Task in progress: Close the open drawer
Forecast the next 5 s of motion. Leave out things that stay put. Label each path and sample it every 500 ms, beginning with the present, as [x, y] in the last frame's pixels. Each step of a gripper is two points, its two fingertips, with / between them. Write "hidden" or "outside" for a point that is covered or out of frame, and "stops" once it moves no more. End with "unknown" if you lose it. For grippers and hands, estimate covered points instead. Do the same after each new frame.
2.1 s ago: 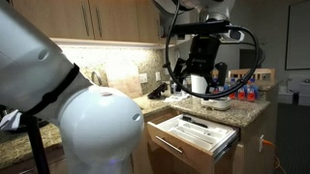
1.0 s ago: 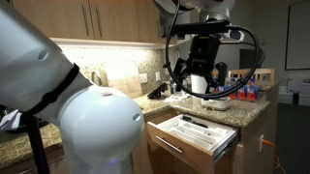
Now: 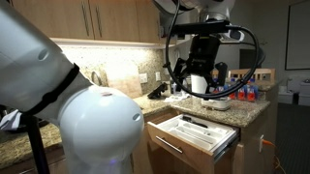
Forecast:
gripper: [206, 100]/[180, 92] [206, 100]/[180, 92] [206, 98]/[180, 91] [194, 92]/[174, 88] [187, 99]/[170, 95] [188, 103]/[172, 100] [179, 114]/[165, 111] [175, 126]/[161, 122] [168, 130]/[154, 126] stops

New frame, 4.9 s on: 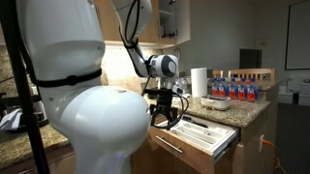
wooden drawer with metal handle: [192, 137] [192, 137] [192, 137] [192, 137] [193, 137] [195, 136] [198, 135] [200, 134] [202, 133] [203, 132] [204, 132]
gripper: [168, 130]/[153, 126] [168, 136]/[154, 131] [164, 145]/[152, 138] [168, 146]/[156, 139] [170, 147]/[159, 140] [174, 145]/[163, 140] [178, 142]/[167, 137] [182, 140]/[171, 135] [186, 140]/[175, 135] [187, 139]/[176, 135] [193, 135]/[181, 133]

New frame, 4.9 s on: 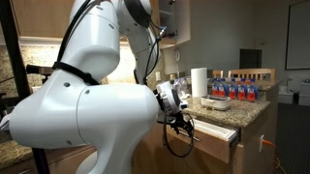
wooden drawer with metal handle: [204, 132] [205, 131] [206, 131] [207, 130] [208, 130] [208, 130] [208, 130] [208, 130] [208, 130] [209, 129] [212, 128]
gripper: [191, 136]/[179, 134] [200, 129]/[187, 129] [202, 126]/[189, 128] [203, 123]/[190, 124] [202, 122]/[190, 122] [191, 121]/[181, 120] [189, 123]/[179, 119] [190, 128]/[181, 124] [197, 132]/[187, 127] [200, 132]/[190, 127] [207, 129]/[196, 126]

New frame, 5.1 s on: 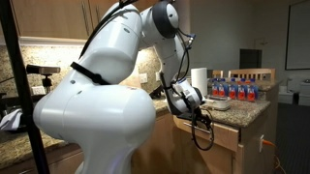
gripper: [209, 129]/[197, 126] [211, 128]/[199, 125] [214, 127]/[203, 124] [214, 127]/[203, 125] [208, 123]/[198, 121] [196, 123]/[187, 120] [188, 130]/[178, 126] [186, 134]/[173, 132] [189, 127]/[172, 128] [182, 120]/[165, 119] [175, 118]/[158, 115]

